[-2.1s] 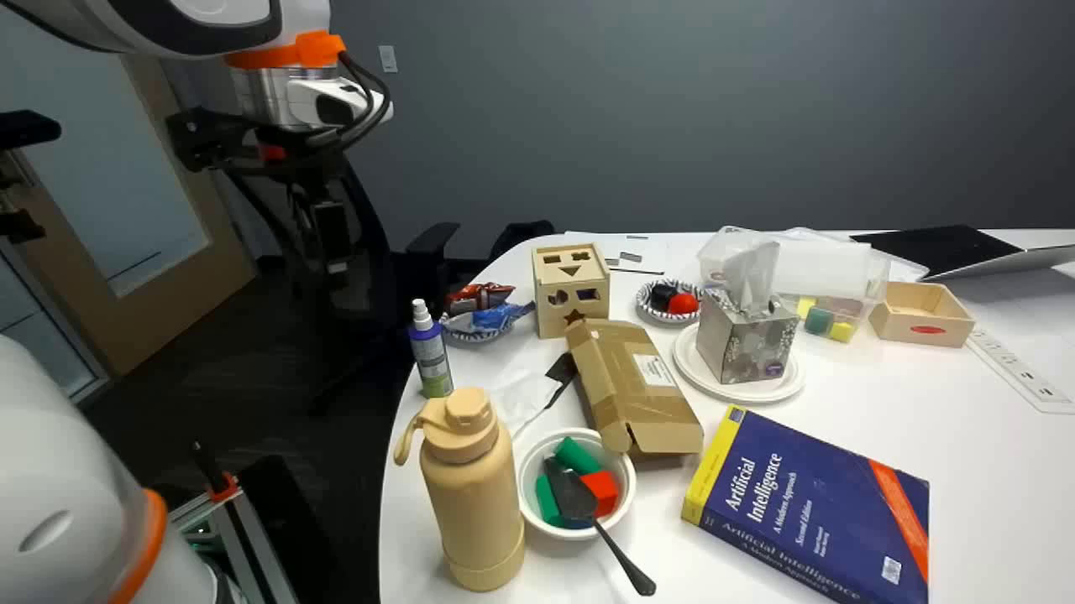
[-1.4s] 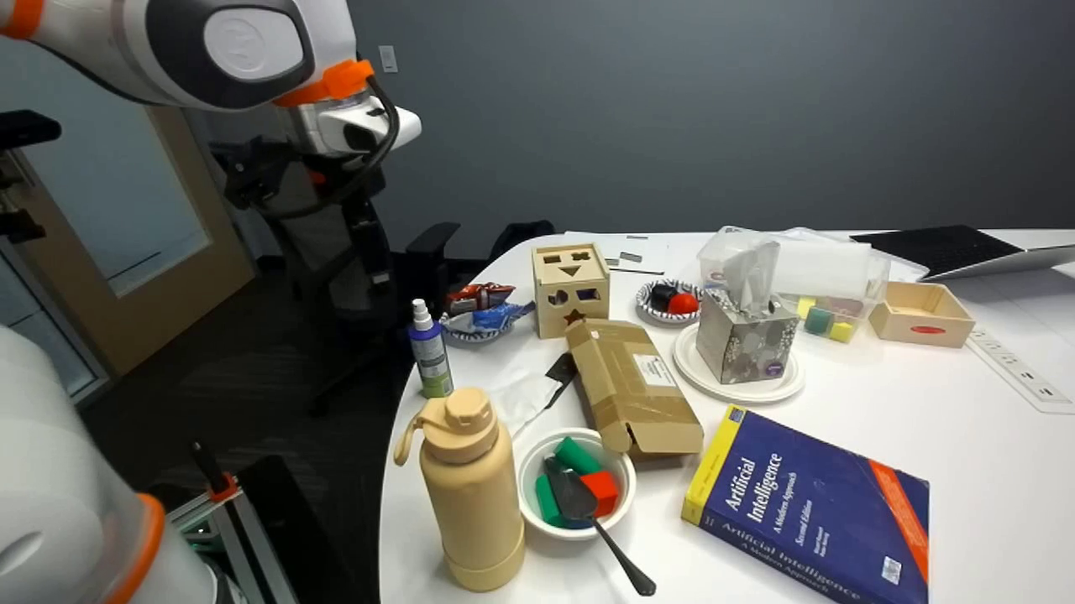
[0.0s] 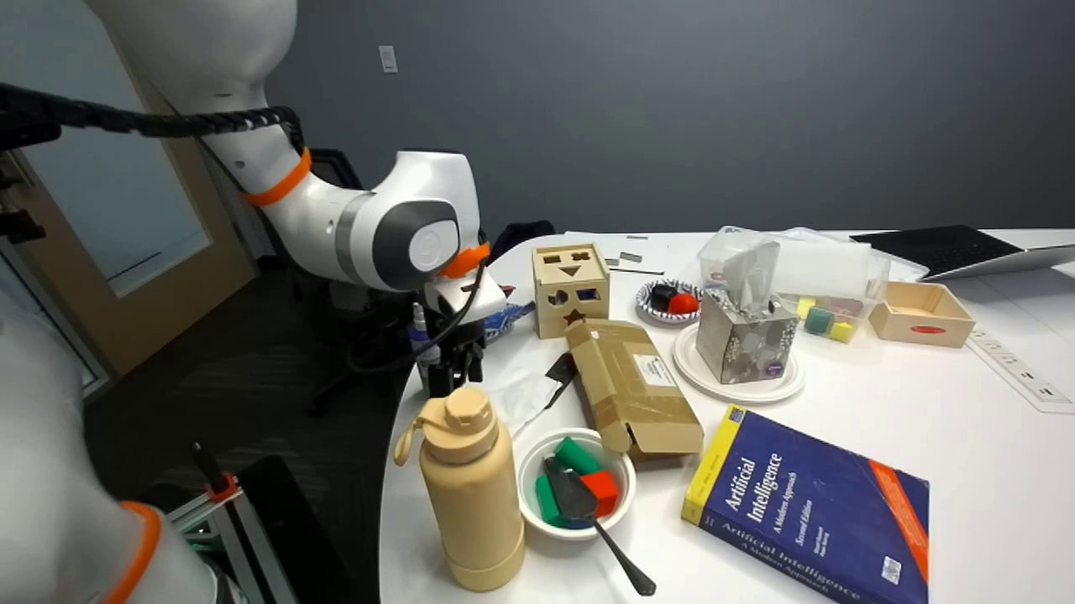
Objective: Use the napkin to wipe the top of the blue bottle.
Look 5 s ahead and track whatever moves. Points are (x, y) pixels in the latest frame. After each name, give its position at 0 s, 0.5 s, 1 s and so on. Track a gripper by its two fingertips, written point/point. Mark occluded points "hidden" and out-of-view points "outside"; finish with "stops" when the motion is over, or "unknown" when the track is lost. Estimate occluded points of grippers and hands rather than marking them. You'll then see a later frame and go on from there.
white paper napkin: (516, 403) (516, 403) (516, 403) (516, 403) (516, 403) (516, 404) (516, 379) (516, 348) (502, 319) (467, 295) (435, 307)
gripper: (457, 421)/(475, 382) (451, 439)/(474, 399) (463, 428)/(485, 386) (479, 433)/(500, 391) (484, 433)/(497, 403) (494, 420)/(496, 415) (490, 396)/(490, 396) (515, 342)/(515, 342) (469, 301)/(469, 301) (444, 278)/(444, 278) (413, 302)/(413, 302)

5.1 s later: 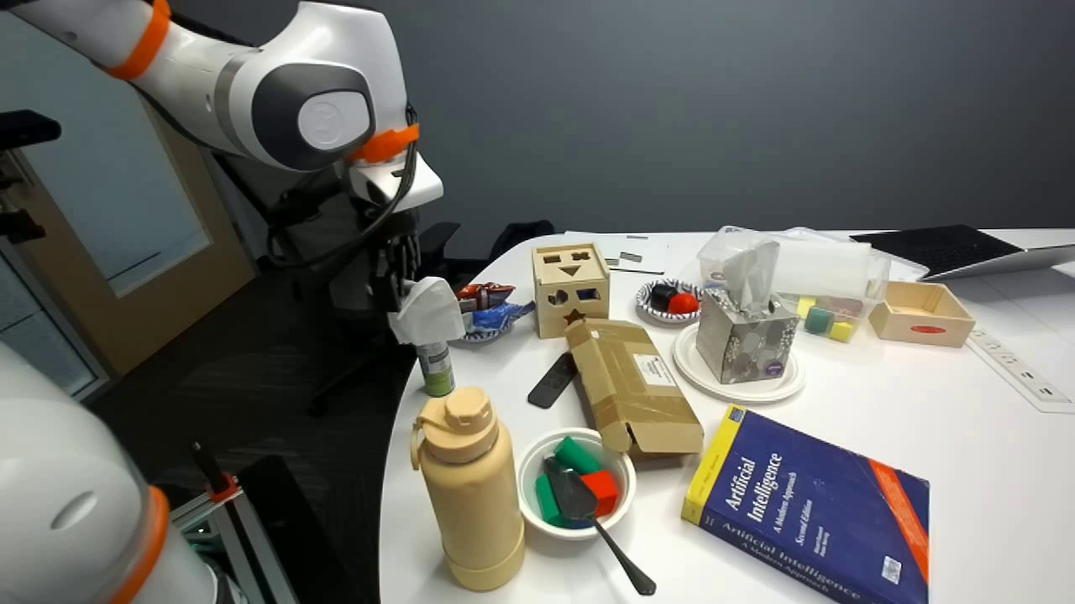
gripper: (407, 305)/(407, 305) (409, 305)/(409, 305) (414, 306)/(414, 306) (423, 293)/(423, 293) (426, 300)/(426, 300) (426, 304)/(426, 304) (428, 286)/(428, 286) (428, 304)/(428, 304) (430, 302)/(430, 302) (439, 288)/(439, 288) (433, 292)/(433, 292)

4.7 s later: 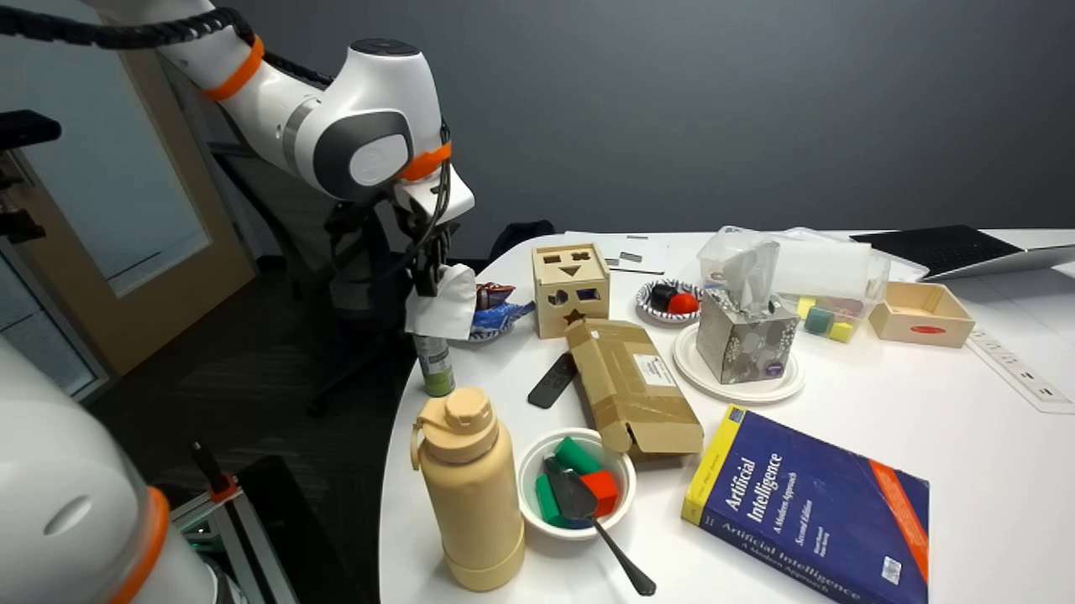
white paper napkin: (442, 304) (439, 308) (435, 300) (428, 299) (415, 313) (410, 314) (411, 302) (413, 306) (416, 306) (420, 302) (468, 271)
gripper: (440, 285)/(440, 285) (433, 294)/(433, 294) (429, 277)/(429, 277) (410, 287)/(410, 287) (395, 307)/(395, 307) (391, 303)/(391, 303) (394, 287)/(394, 287) (396, 289)/(396, 289) (395, 302)/(395, 302) (403, 288)/(403, 288) (448, 260)/(448, 260)

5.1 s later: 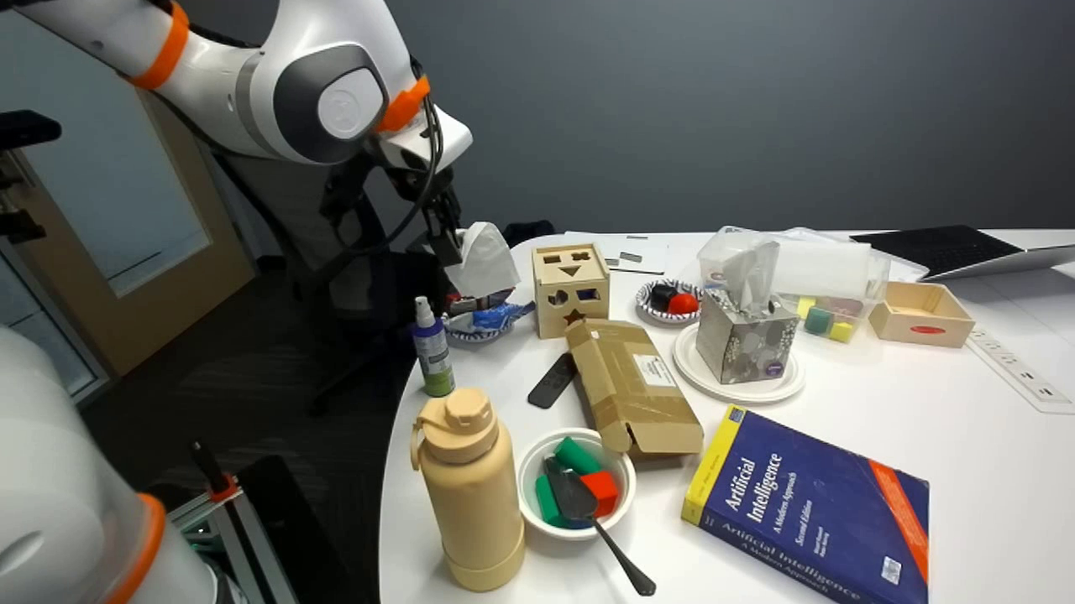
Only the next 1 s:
white paper napkin: (482, 262) (515, 321) (501, 388)
gripper: (464, 253)/(464, 253) (496, 314)/(496, 314) (479, 377)/(479, 377)

